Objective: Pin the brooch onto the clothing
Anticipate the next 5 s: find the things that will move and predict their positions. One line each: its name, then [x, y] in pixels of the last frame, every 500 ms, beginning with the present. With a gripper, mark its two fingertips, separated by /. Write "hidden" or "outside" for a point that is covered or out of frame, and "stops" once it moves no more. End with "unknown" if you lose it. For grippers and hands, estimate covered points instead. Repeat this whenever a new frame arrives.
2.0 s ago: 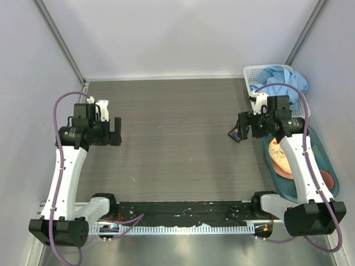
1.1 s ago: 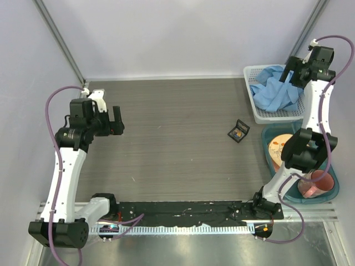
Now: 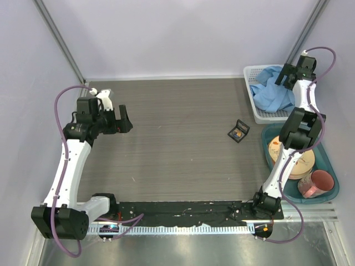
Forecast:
light blue button-up shirt: [276, 89] [272, 91] [279, 88] [270, 35] [180, 76] [162, 145] [158, 147] [157, 146] [156, 141] [164, 152] [164, 152]
robot's left gripper: [113, 126]/[132, 125] [114, 128]/[133, 127] [113, 126]/[132, 125] [110, 125]/[130, 124] [105, 119]/[126, 119] [115, 134]/[132, 142] [130, 128]/[142, 136] [138, 127]/[138, 127] [156, 139]/[156, 139] [151, 134]/[156, 144] [149, 114]/[156, 120]
robot's right gripper: [279, 84]/[296, 90] [272, 91]/[285, 95] [283, 74]/[284, 74] [272, 16]/[274, 16] [178, 66]/[180, 64] [181, 132]/[189, 117] [194, 132]/[204, 122] [190, 133]/[192, 132] [171, 92]/[176, 88] [199, 130]/[210, 127] [198, 144]/[209, 143]

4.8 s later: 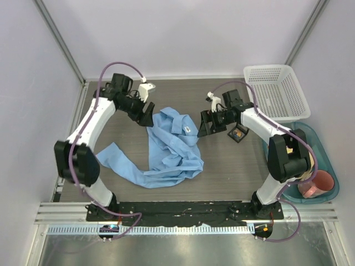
light blue button-up shirt: [164, 152] [164, 152] [164, 148] [165, 130] [166, 112] [155, 121] [156, 131] [173, 137] [173, 137] [172, 138] [168, 141]
robot's left gripper: [146, 118]/[154, 125] [156, 107]/[162, 114] [167, 112]/[170, 116] [144, 98]/[144, 98] [117, 89]/[117, 89] [84, 96]/[84, 96] [91, 60]/[114, 64] [97, 93]/[118, 97] [108, 131]/[124, 135] [85, 151]/[98, 150] [91, 163]/[94, 163]
robot's right gripper: [198, 136]/[208, 133] [195, 151]/[205, 150] [193, 152]/[196, 152] [194, 123]/[194, 123] [188, 95]/[188, 95] [194, 77]/[194, 77] [172, 50]/[191, 42] [194, 97]/[209, 87] [202, 149]/[211, 141] [194, 163]/[200, 155] [183, 172]/[188, 165]

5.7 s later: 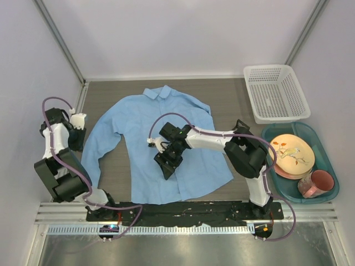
light blue button-up shirt: [163, 145] [162, 145] [157, 146] [152, 147] [152, 147] [152, 147] [152, 147] [152, 147] [151, 147] [147, 146] [146, 147]
robot's left gripper: [78, 150]/[83, 150] [88, 158]/[92, 158] [73, 144]/[78, 144] [100, 130]/[109, 132] [129, 134]/[136, 136] [126, 142]/[132, 144] [121, 146]/[121, 147] [134, 137]/[140, 141] [129, 158]/[133, 161] [122, 157]/[124, 160] [122, 157]/[124, 160]
robot's right gripper: [166, 178]/[171, 171] [176, 168]/[181, 162] [167, 171]/[173, 166] [159, 173]/[164, 167] [191, 115]/[202, 112] [197, 120]/[205, 119] [204, 116]/[204, 116] [200, 116]/[200, 116] [201, 113]/[201, 113] [204, 101]/[204, 101] [207, 118]/[214, 116]

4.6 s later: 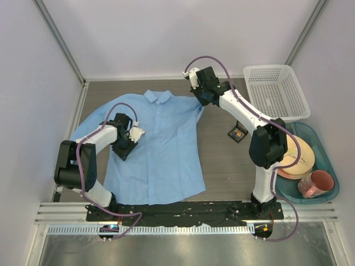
robot's right gripper: [202, 101]/[203, 100] [209, 120]/[216, 119] [200, 134]/[207, 135] [199, 135]/[200, 135] [218, 121]/[218, 121] [211, 123]/[223, 121] [209, 134]/[213, 134] [222, 119]/[222, 119] [213, 131]/[228, 133] [198, 138]/[213, 140] [220, 136]/[220, 136]

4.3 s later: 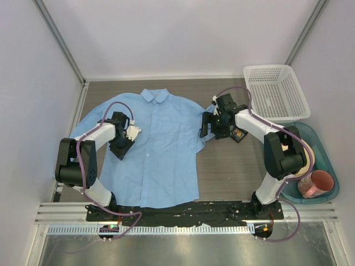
robot's left gripper: [119, 157]/[122, 159] [119, 157]/[122, 159] [119, 157]/[122, 159] [120, 157]/[123, 159] [121, 151]/[125, 152] [124, 147]/[130, 149] stops
robot's right gripper: [201, 137]/[216, 138] [210, 139]/[211, 139] [234, 107]/[234, 107] [208, 93]/[208, 93] [162, 159]/[160, 143] [194, 99]/[202, 95] [188, 105]/[194, 107] [188, 105]/[191, 108] [187, 107]/[189, 111] [186, 105]/[187, 107] [185, 108]/[187, 111]

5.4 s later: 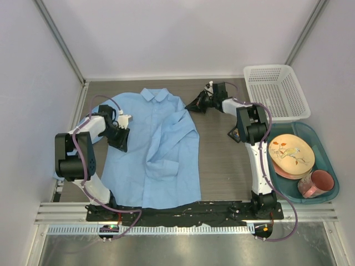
robot's left gripper: [124, 150]/[127, 151] [124, 150]/[124, 150] [123, 150]/[123, 150] [123, 150]/[123, 150] [122, 151]/[122, 151] [121, 151]/[121, 151] [121, 150]/[122, 151] [122, 142]/[133, 146] [125, 138]/[136, 143] [125, 145]/[135, 149] [125, 146]/[135, 150]
robot's right gripper: [186, 109]/[186, 109] [192, 98]/[192, 98] [198, 100]/[198, 100] [191, 102]/[195, 103] [196, 102]/[196, 102] [201, 92]/[201, 92] [194, 92]/[203, 84] [187, 120]/[197, 113] [171, 158]/[178, 151] [201, 122]/[206, 119] [173, 157]/[180, 149]

